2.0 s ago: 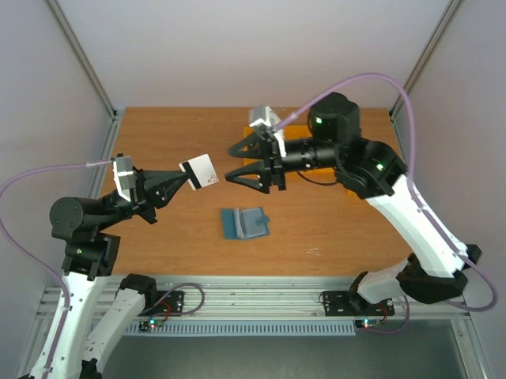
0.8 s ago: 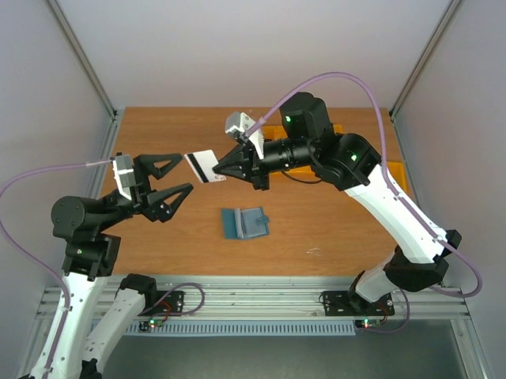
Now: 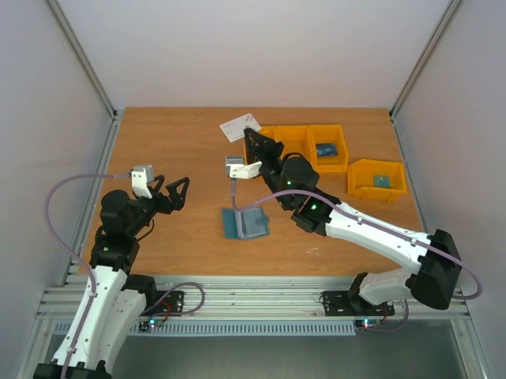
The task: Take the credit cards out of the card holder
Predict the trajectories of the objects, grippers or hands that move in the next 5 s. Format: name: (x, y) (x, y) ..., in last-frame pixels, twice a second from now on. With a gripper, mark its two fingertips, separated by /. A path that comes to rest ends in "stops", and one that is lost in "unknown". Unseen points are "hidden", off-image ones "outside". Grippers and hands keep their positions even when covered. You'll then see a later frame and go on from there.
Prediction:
white credit card: (240, 128) (275, 122) hidden hidden hidden hidden (293, 148) hidden (293, 148) stops
robot's left gripper: (163, 176)/(187, 179) (156, 190)/(179, 185) (157, 191)/(180, 184) (158, 193)/(181, 186) (158, 194)/(181, 187) (156, 193)/(180, 186) (159, 192)/(182, 185) (171, 189)/(193, 186) (209, 212)/(228, 213) (215, 224)/(237, 224) (220, 222)/(239, 222)
robot's right gripper: (249, 130)/(249, 129) (280, 125)/(280, 124) (305, 133)/(305, 133) (301, 138)/(301, 138) (298, 141)/(298, 141) (300, 145)/(298, 138) (302, 134)/(300, 120) (274, 116)/(287, 101) (253, 214)/(262, 207) (257, 228)/(265, 224) (247, 230)/(253, 228)

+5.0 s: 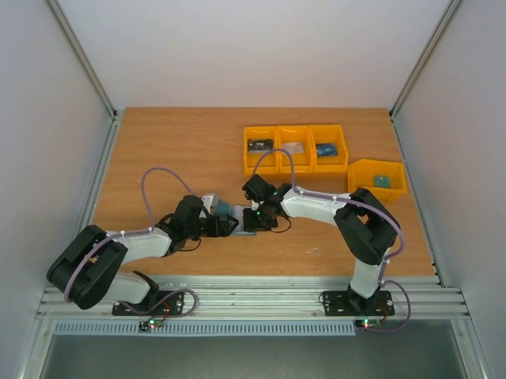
teal card holder: (236, 219) (233, 215) (238, 181) (237, 161) (233, 157) (233, 159) (232, 160) (232, 161) (232, 162) (231, 160) (240, 146)
robot's left gripper: (220, 222)/(238, 222) (224, 225)/(226, 224) (230, 201)/(231, 202) (226, 166)/(226, 167) (223, 167)/(223, 168) (222, 169)/(223, 170) (222, 172)/(222, 173) (222, 173)/(222, 174) (222, 172)/(222, 173) (222, 169)/(222, 170) (214, 152)/(228, 180)
robot's right gripper: (246, 230)/(251, 227) (236, 225)/(242, 223) (267, 187)/(276, 182) (269, 166)/(276, 144) (260, 170)/(266, 149) (253, 182)/(258, 154) (266, 169)/(275, 147) (265, 164)/(275, 142) (250, 173)/(256, 148) (236, 170)/(240, 153) (242, 155)/(243, 152)

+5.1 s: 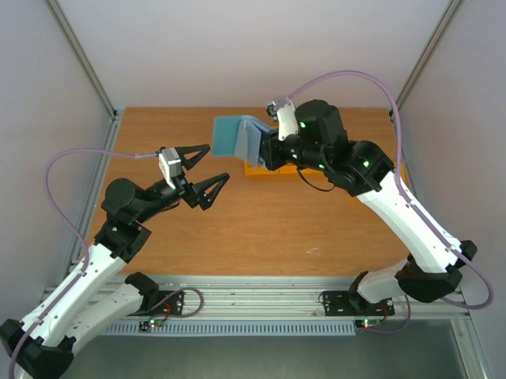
teal card holder: (244, 140) (240, 152) (237, 163) (238, 183) (247, 183) (237, 184) (233, 182) (232, 182) (236, 186) (244, 191) (245, 193)
blue credit card: hidden hidden (225, 163) (225, 183) (231, 185) (223, 186) (221, 185) (221, 184) (224, 187) (231, 192) (231, 194)
robot's left gripper: (209, 146)/(227, 175) (204, 148)/(228, 172) (194, 145)/(219, 166) (214, 163)/(225, 190) (216, 170)/(222, 198) (222, 181)/(223, 190) (224, 184)/(224, 186) (225, 185)/(225, 187) (224, 184)/(226, 195) (216, 176)/(219, 187) (211, 174)/(215, 185)
robot's right gripper: (252, 141)/(254, 139) (239, 155)/(241, 153) (246, 167)/(248, 164) (247, 186)/(248, 182) (258, 184)/(259, 180) (246, 186)/(246, 183) (239, 186)/(246, 165) (226, 183)/(230, 164) (234, 178)/(234, 175) (242, 181)/(243, 178) (243, 185)/(243, 182)

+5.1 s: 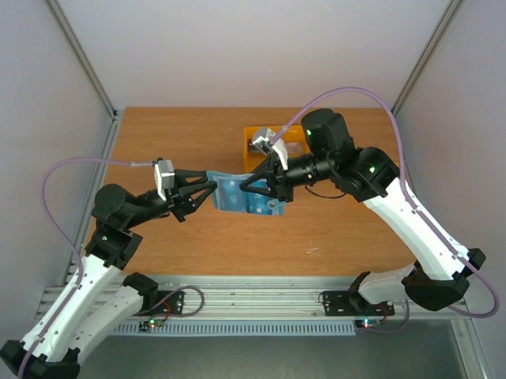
teal card holder: (246, 193) (239, 190) (225, 185) (224, 187) (227, 191) (235, 178) (233, 178) (224, 187) (221, 192) (221, 199) (223, 205)
blue credit card: (231, 195) (228, 195) hidden (236, 194) (238, 194) (247, 182) (244, 180) (233, 190) (231, 196) (232, 203) (234, 209)
robot's left gripper: (212, 174)/(216, 184) (225, 190)/(226, 196) (210, 176)/(210, 177) (212, 185)/(213, 186) (217, 192)/(217, 193) (206, 177)/(217, 190) (198, 168)/(208, 177) (220, 188)/(224, 195) (222, 193)/(224, 201) (222, 201)/(221, 212) (221, 204)/(220, 216)
robot's right gripper: (242, 185)/(242, 183) (234, 183)/(234, 181) (248, 186)/(262, 160) (241, 200)/(253, 171) (244, 199)/(249, 179) (248, 189)/(248, 186) (250, 180)/(252, 178) (232, 189)/(233, 187) (235, 195)/(236, 193) (239, 204)/(239, 201) (241, 209)/(241, 206)

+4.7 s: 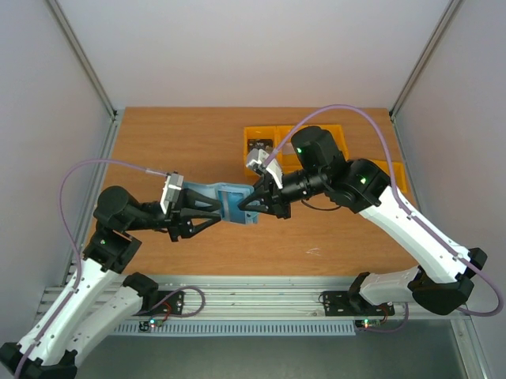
teal card holder: (221, 202) (225, 208) (224, 205) (224, 205) (225, 203) (228, 204) (240, 200) (251, 197) (246, 208) (243, 222) (245, 227)
blue credit card: (232, 206) (235, 212) (234, 210) (235, 210) (235, 206) (233, 205) (231, 202) (228, 198) (226, 195) stops
robot's left gripper: (221, 203)/(220, 215) (221, 201)/(221, 213) (222, 203)/(222, 204) (224, 204)/(224, 204) (222, 200)/(223, 200) (219, 199)/(219, 199) (219, 202)/(219, 203) (215, 198)/(215, 199) (214, 197)/(214, 197) stops
robot's right gripper: (240, 207)/(239, 204) (243, 212)/(242, 209) (240, 209)/(240, 206) (241, 209)/(241, 206) (237, 210)/(237, 201) (244, 206)/(244, 203) (254, 206)/(254, 203) (267, 197)/(268, 195) (257, 205)/(258, 203) (247, 220)/(249, 219) (261, 223)/(274, 219)

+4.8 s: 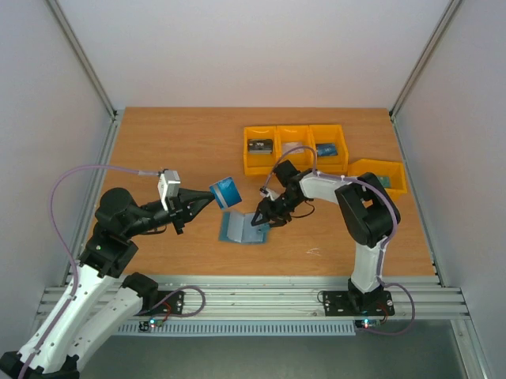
blue credit card: (225, 193) (228, 193) (229, 193) (229, 194) (229, 194) (243, 182) (257, 169) hidden hidden hidden hidden
robot's left gripper: (213, 194)/(213, 194) (216, 193)/(216, 194) (217, 193)/(217, 194) (217, 194)/(217, 194) (217, 193)/(217, 193) (212, 179)/(219, 198) (196, 173)/(216, 187) (177, 195)/(203, 196) (162, 206)/(187, 201) (157, 209)/(182, 200) (156, 210)/(180, 200)
robot's right gripper: (253, 226)/(261, 225) (265, 180)/(277, 164) (239, 195)/(241, 174) (238, 192)/(238, 185) (237, 192)/(237, 191) (240, 191)/(240, 191) (257, 178)/(257, 178) (299, 157)/(299, 157) (328, 146)/(328, 145) (327, 141)/(327, 141) (329, 140)/(329, 140)

